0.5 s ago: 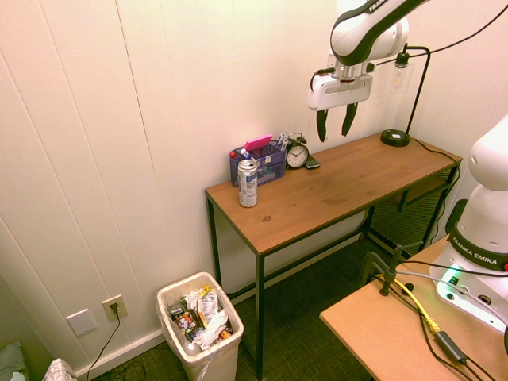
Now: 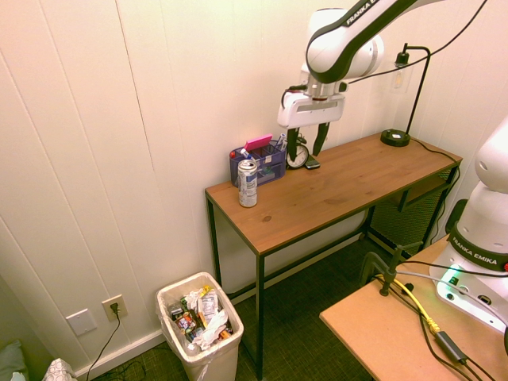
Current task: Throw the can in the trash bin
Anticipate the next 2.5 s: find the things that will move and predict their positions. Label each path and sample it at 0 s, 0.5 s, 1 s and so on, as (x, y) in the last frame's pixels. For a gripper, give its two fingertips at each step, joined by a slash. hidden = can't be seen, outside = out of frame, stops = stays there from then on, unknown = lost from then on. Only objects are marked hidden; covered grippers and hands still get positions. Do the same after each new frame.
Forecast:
robot gripper: (293, 161)/(315, 156) (251, 171)/(277, 165) (234, 170)/(261, 165) (236, 182)/(261, 176) (236, 180)/(256, 175) (236, 179)/(254, 175)

